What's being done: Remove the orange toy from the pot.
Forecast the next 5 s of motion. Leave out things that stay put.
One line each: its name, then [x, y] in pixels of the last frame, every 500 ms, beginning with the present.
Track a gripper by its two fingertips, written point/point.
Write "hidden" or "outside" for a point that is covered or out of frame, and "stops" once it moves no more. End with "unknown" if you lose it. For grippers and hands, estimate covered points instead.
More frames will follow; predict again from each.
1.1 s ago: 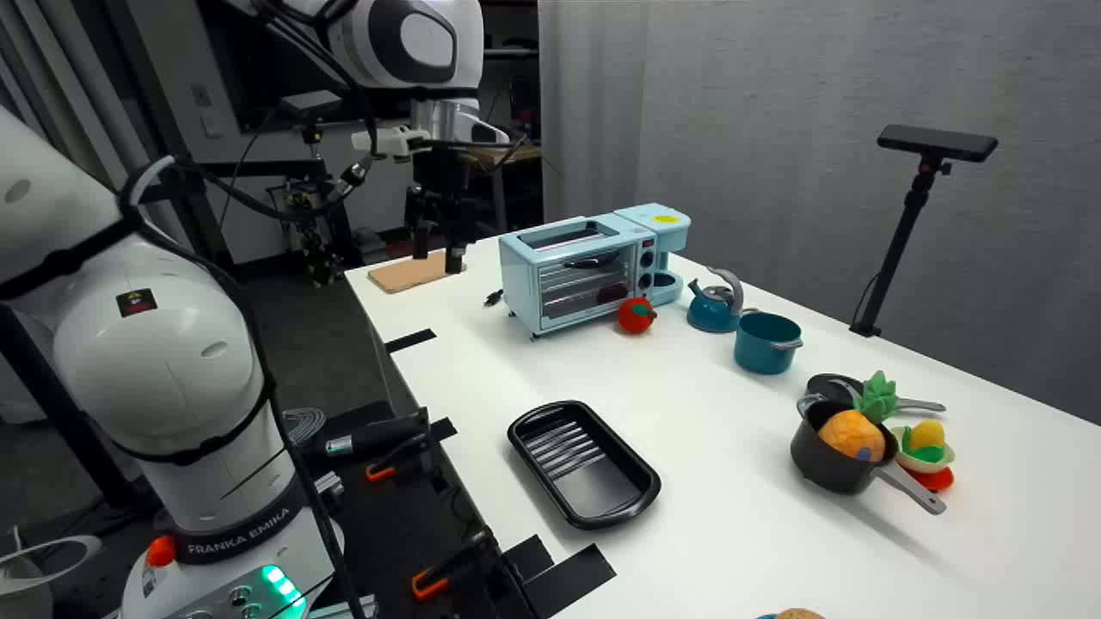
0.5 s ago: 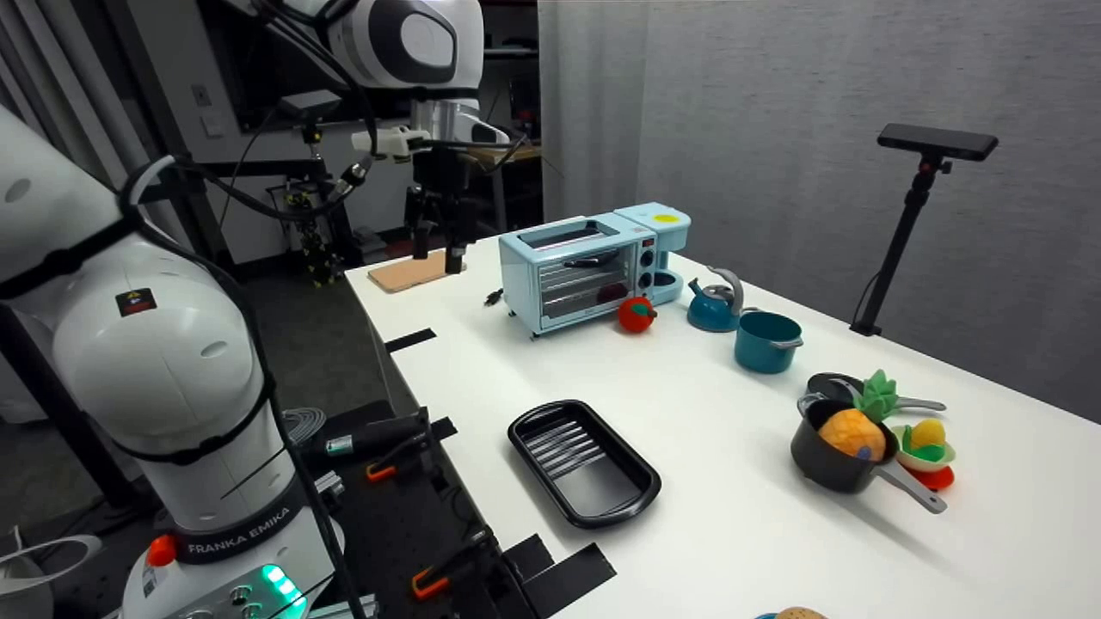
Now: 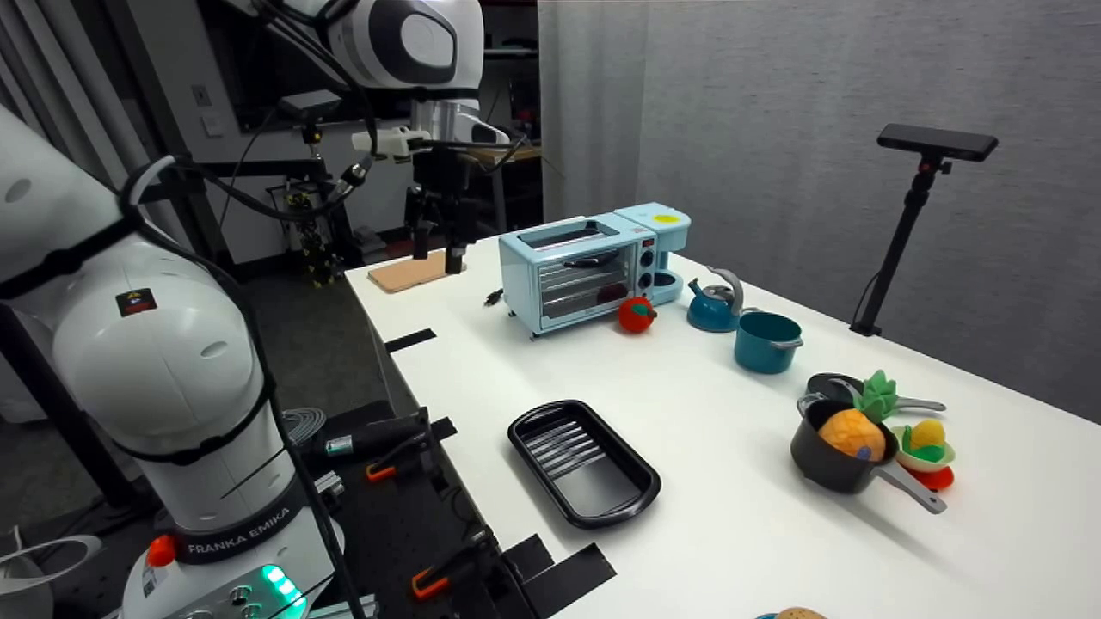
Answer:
gripper: [455, 271]/[424, 258] [460, 272]/[429, 259] [503, 278]/[475, 262] [562, 289]/[535, 270] [562, 291]/[535, 272] [571, 295]/[546, 275] [653, 314]/[629, 289] [769, 356]/[742, 325] [855, 386]/[819, 355] [869, 400]/[833, 372] [876, 425]/[837, 399]

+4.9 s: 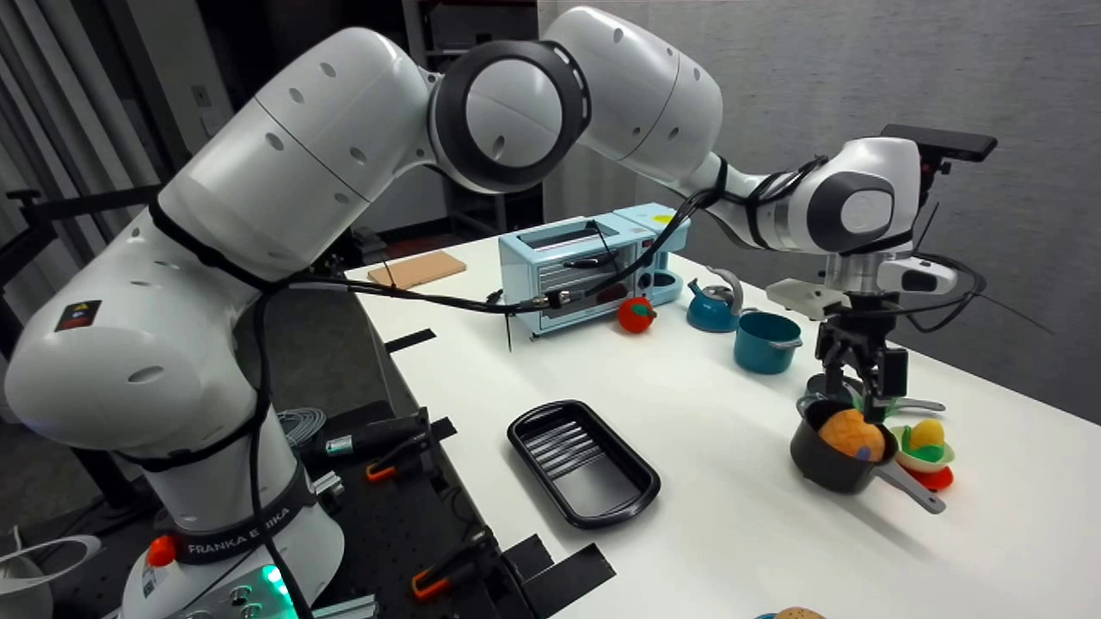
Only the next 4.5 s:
orange plush pineapple toy: [857, 425] [856, 426] [855, 426] [857, 425] [858, 423] [855, 359] [793, 275] [696, 268] [657, 285] [659, 333]
gripper: [874, 421]/[835, 395] [882, 446]/[840, 420] [878, 443]/[838, 418] [859, 433]/[843, 422] [859, 417]/[857, 416] [878, 338]/[876, 337] [797, 262]/[796, 261] [699, 255]/[698, 254] [665, 271]/[661, 269] [667, 278]/[641, 263]

